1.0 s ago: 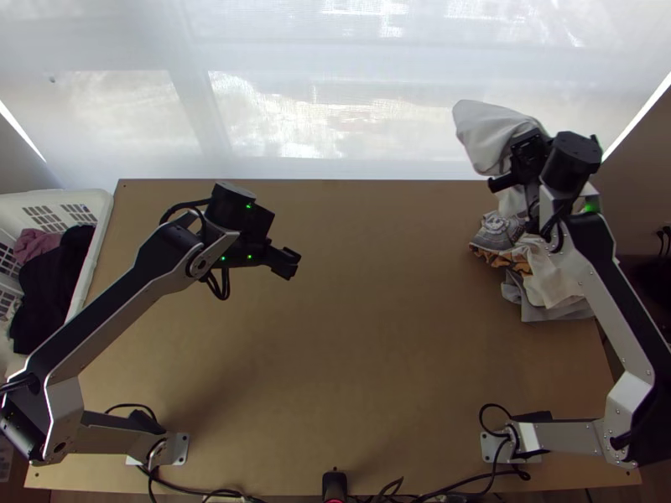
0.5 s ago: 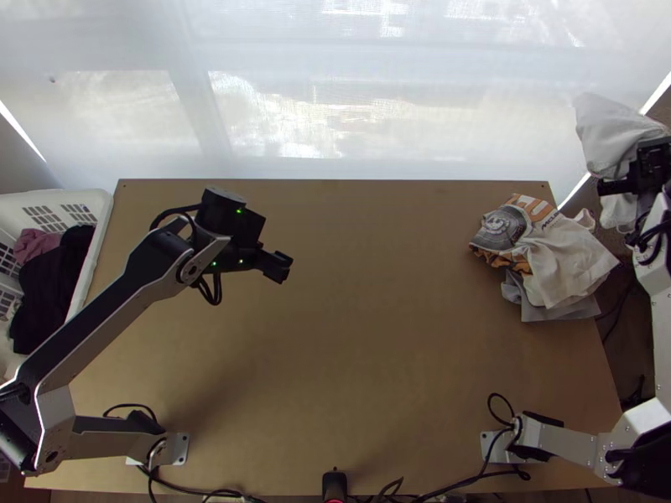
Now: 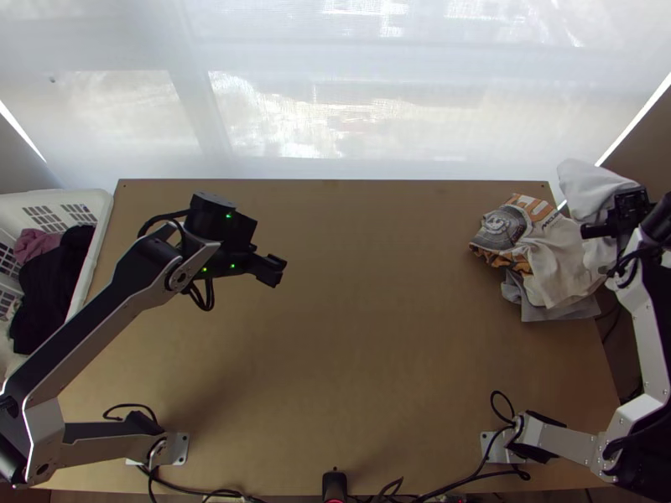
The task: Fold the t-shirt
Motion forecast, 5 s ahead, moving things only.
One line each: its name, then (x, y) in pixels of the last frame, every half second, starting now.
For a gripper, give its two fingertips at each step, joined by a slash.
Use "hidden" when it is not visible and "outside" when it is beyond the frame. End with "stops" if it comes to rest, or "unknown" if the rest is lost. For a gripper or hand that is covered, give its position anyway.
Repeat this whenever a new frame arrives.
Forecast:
white t-shirt: (599, 207) (564, 237) (560, 239) (559, 243) (558, 249) (560, 254) stops
robot's left gripper: (256, 250)/(288, 268) (243, 256)/(276, 273) (238, 257)/(272, 274) (234, 262)/(267, 278) (227, 264)/(260, 279) (225, 262)/(259, 276) (221, 254)/(256, 268) (169, 252)/(210, 264) (107, 301)/(154, 304) (109, 318)/(153, 315) (114, 322)/(157, 318)
robot's right gripper: (629, 194)/(636, 193) (566, 221)/(571, 220) (523, 254)/(543, 246) (541, 224)/(587, 209) (536, 210)/(580, 199) (522, 260)/(559, 252) (550, 213)/(596, 206) (548, 191)/(607, 187) (522, 289)/(578, 283) (480, 307)/(525, 299) (481, 309)/(524, 306)

